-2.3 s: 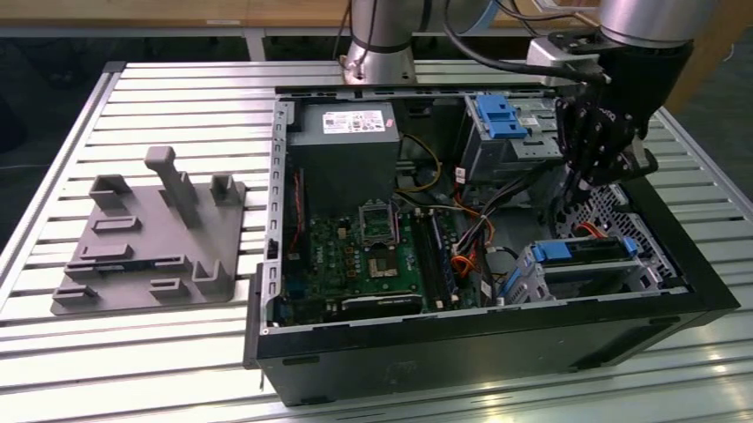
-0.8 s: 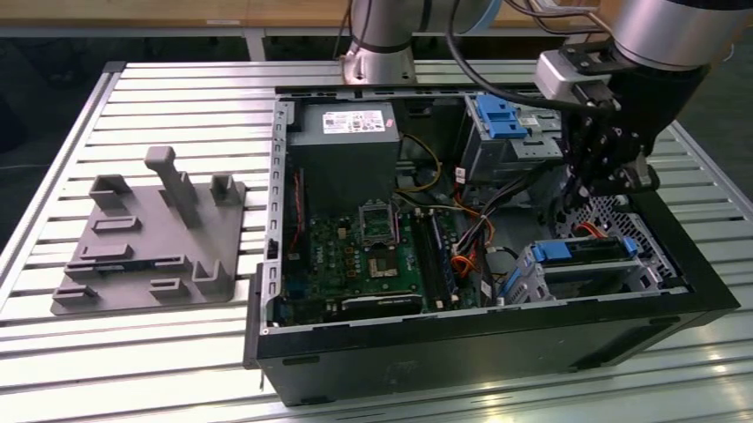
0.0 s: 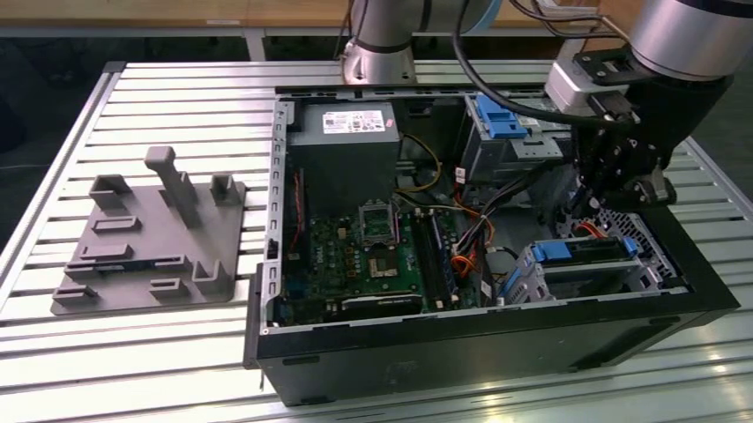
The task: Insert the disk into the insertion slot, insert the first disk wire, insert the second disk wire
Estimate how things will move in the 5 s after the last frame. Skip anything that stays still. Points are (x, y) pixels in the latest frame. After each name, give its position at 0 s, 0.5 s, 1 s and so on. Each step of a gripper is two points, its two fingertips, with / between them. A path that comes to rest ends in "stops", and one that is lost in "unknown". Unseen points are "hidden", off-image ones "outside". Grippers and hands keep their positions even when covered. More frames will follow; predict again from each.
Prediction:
disk cable with blue connector: (568, 215) (571, 218) (573, 222) (576, 225) (577, 227) stops
gripper: (579, 209)/(581, 212) (585, 215)/(587, 219) (589, 223)/(591, 227) (591, 227)/(594, 231) (592, 228)/(594, 232) stops

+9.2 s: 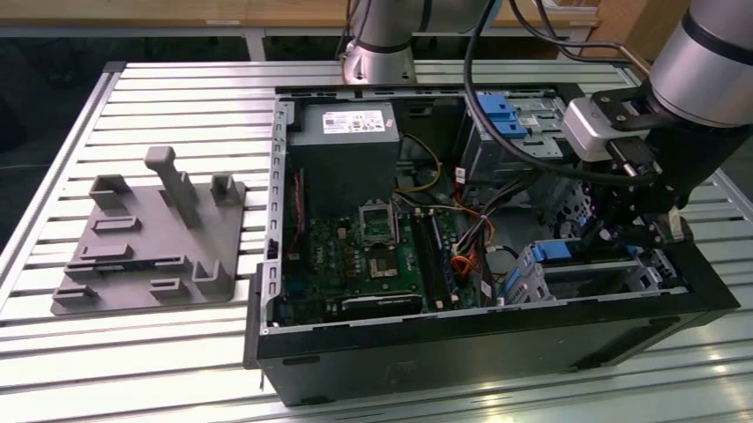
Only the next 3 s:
gripper: (590, 238)/(592, 242) (589, 239)/(592, 243) (589, 238)/(593, 245) (585, 232)/(597, 252) (587, 230)/(599, 250) (596, 219)/(608, 239) (609, 209)/(618, 223)

